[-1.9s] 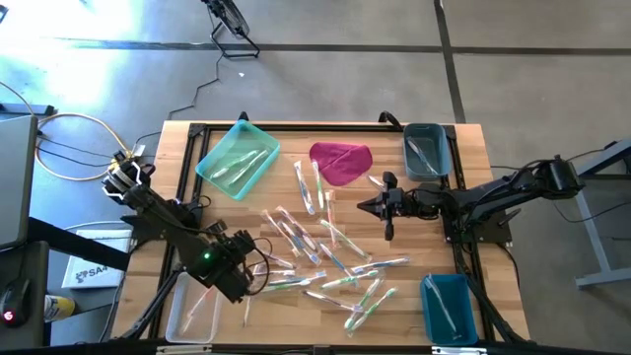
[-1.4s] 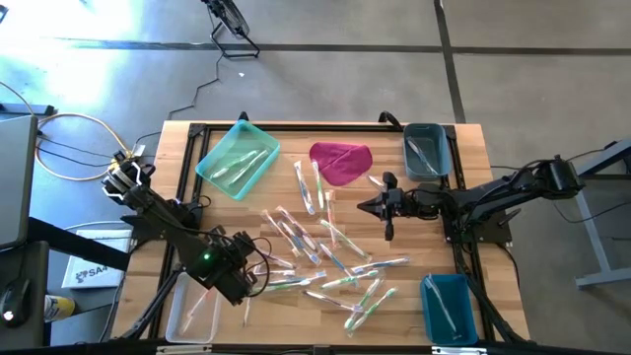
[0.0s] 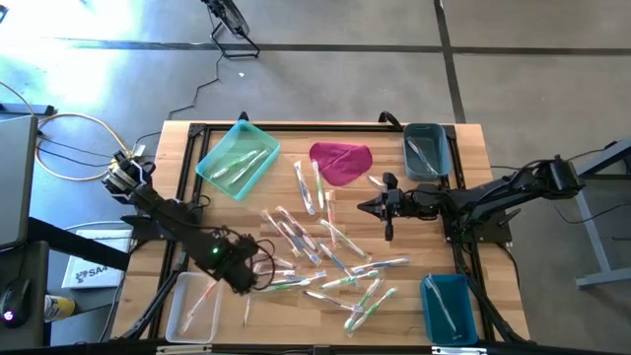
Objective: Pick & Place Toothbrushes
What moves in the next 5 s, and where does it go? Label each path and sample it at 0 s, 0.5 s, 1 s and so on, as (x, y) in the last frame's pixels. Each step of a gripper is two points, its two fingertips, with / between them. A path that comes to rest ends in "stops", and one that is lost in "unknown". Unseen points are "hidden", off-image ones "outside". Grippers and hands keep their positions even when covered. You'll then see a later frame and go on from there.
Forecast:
robot's left gripper: (239, 258)/(239, 258) (226, 271)/(226, 271) (237, 263)/(237, 263) (264, 253)/(264, 253) (274, 219)/(274, 219) (280, 213)/(280, 213) (273, 214)/(273, 214) (269, 209)/(269, 209) (261, 207)/(261, 207) (257, 189)/(257, 189) (254, 175)/(254, 175)
robot's right gripper: (357, 207)/(357, 207) (357, 207)/(357, 207) (357, 207)/(357, 207) (357, 207)/(357, 207) (357, 201)/(357, 201) (358, 201)/(358, 201) (358, 196)/(358, 196) (360, 188)/(360, 188) (361, 184)/(361, 184) (362, 180)/(362, 180) (364, 175)/(364, 175)

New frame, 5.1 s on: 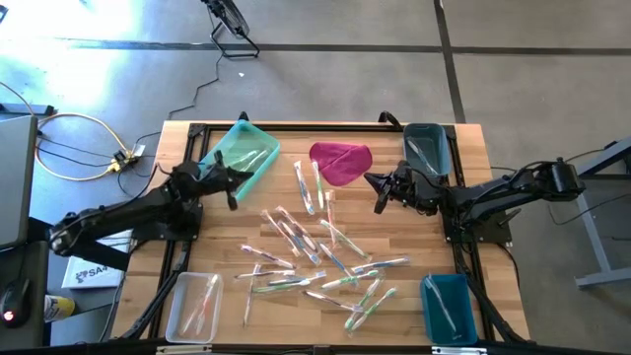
robot's right gripper: (364, 175)/(364, 175) (357, 179)/(357, 179) (324, 193)/(324, 193) (327, 222)/(327, 222) (334, 241)/(334, 241) (338, 254)/(341, 247) (337, 260)/(342, 250) (336, 263)/(342, 254) stops

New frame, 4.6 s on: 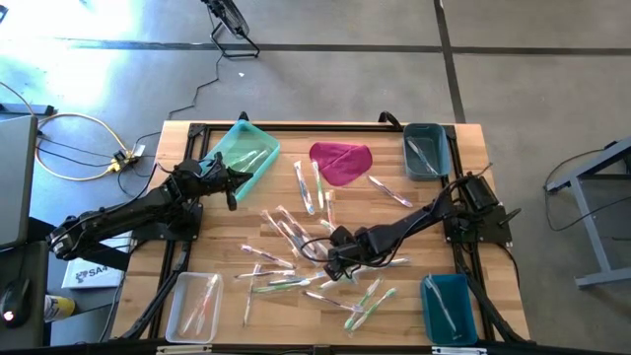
wrapped blue toothbrush: (338, 263) (338, 262) (338, 262) (337, 262) (336, 262) (335, 261) (336, 248) (340, 232) (348, 213) (373, 181) (396, 158)
robot's right gripper: (334, 259)/(341, 252) (333, 263)/(340, 256) (333, 263)/(339, 256) (333, 265)/(339, 258) (336, 263)/(337, 262) (333, 262)/(333, 262) (330, 243)/(330, 242) (333, 222)/(333, 221) (342, 201)/(343, 201) (372, 173)/(373, 173) (400, 156)/(400, 156)

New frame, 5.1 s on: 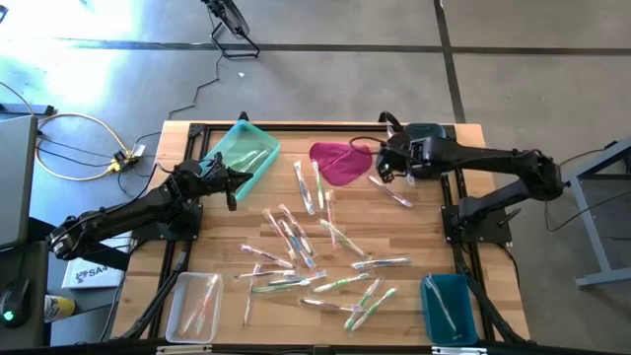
wrapped blue toothbrush: (400, 154) (411, 147) (413, 147) (419, 147) stops
robot's right gripper: (402, 153)/(402, 153) (412, 144)/(412, 144) (415, 141)/(415, 141) (427, 143)/(427, 143) (427, 144)/(427, 144) (421, 146)/(427, 147) (419, 147)/(420, 147) (389, 154)/(389, 154) (355, 170)/(355, 170) (340, 184)/(340, 184) (332, 185)/(332, 185)

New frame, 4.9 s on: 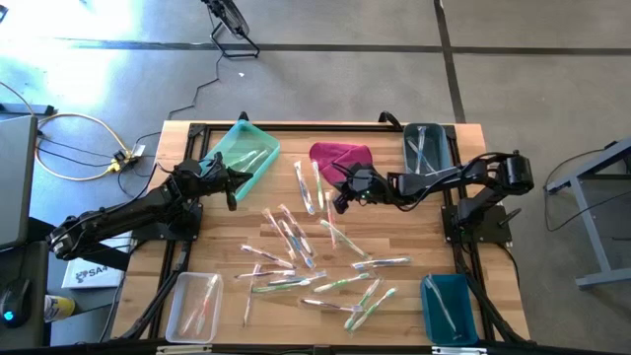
robot's right gripper: (333, 185)/(333, 185) (332, 186)/(332, 186) (332, 186)/(333, 186) (332, 190)/(332, 190) (332, 190)/(332, 190) (331, 191)/(331, 191) (327, 188)/(327, 188) (330, 199)/(330, 199) (341, 213)/(341, 213) (340, 222)/(343, 218) (353, 235)/(360, 227)

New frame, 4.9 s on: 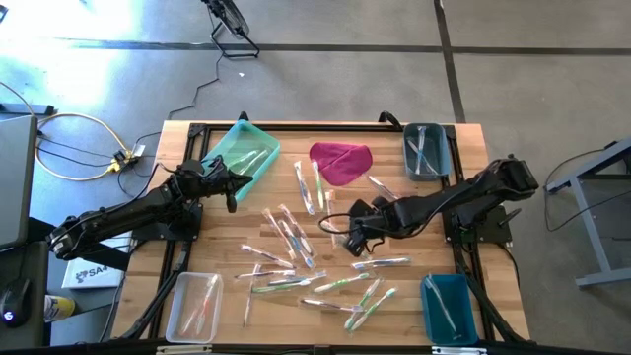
wrapped pale green toothbrush: (345, 240) (345, 240) (345, 240) (345, 240) (345, 240) (345, 240) (344, 238) (344, 238) (341, 235) (332, 225) (322, 214)
robot's right gripper: (351, 232)/(358, 223) (353, 242)/(359, 234) (350, 239)/(356, 231) (350, 238)/(356, 230) (346, 244)/(352, 236) (348, 246)/(354, 238) (350, 243)/(352, 240) (349, 243)/(350, 242) (346, 241)/(347, 240) (338, 229)/(338, 229) (328, 217)/(328, 216)

